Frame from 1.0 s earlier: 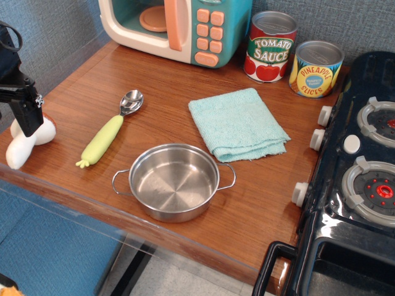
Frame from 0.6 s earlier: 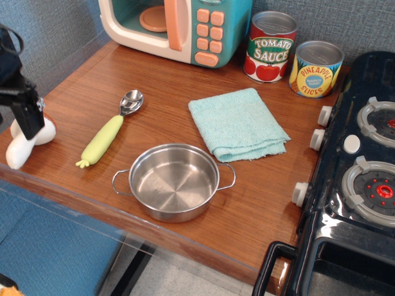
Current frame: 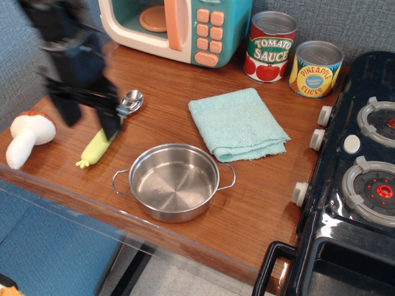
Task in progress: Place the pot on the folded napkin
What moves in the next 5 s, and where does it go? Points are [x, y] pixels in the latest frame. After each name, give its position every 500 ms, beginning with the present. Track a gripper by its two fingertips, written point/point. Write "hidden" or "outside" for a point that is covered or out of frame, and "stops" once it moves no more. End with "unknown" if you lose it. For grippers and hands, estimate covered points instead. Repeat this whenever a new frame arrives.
small steel pot with two handles: [174, 183] [191, 193] [204, 203] [204, 203] [204, 203] [204, 193] [204, 184] [226, 128] [233, 112] [231, 117] [230, 120]
black robot gripper: [72, 125]/[111, 138] [110, 152]/[144, 176] [115, 155]/[149, 178] [136, 152]/[172, 177] [157, 181]/[192, 209] [159, 175]/[181, 191] [161, 168]/[169, 174] [183, 120]/[191, 125] [192, 106]/[201, 110] [174, 96]/[196, 104] [131, 74]/[175, 86]

